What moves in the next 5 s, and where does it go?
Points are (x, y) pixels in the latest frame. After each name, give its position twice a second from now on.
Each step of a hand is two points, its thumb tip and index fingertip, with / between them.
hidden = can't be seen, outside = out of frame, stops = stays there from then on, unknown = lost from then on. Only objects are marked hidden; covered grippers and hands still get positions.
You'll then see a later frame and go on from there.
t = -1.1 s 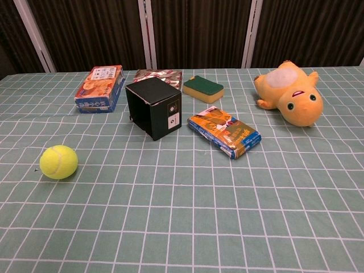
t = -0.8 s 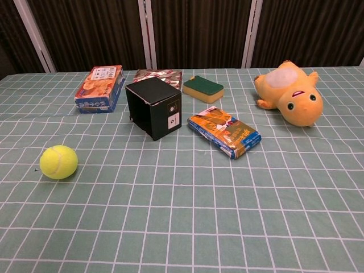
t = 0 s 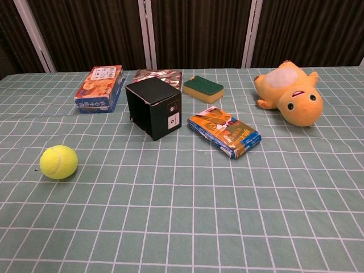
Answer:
yellow tennis ball: (59, 162) (59, 162) (74, 150) (92, 138) (89, 140) (104, 133) (119, 125) (131, 119) (141, 114) (151, 110) hidden
five-fingered robot hand: outside (10, 201)/(11, 197) (35, 189)/(37, 186) (49, 177)/(52, 173) (53, 167)/(55, 164) (72, 161)/(73, 157) (92, 153)/(92, 150) (108, 145)/(108, 142) (123, 140)/(125, 137) (130, 134)/(138, 130) (126, 135)/(142, 109)

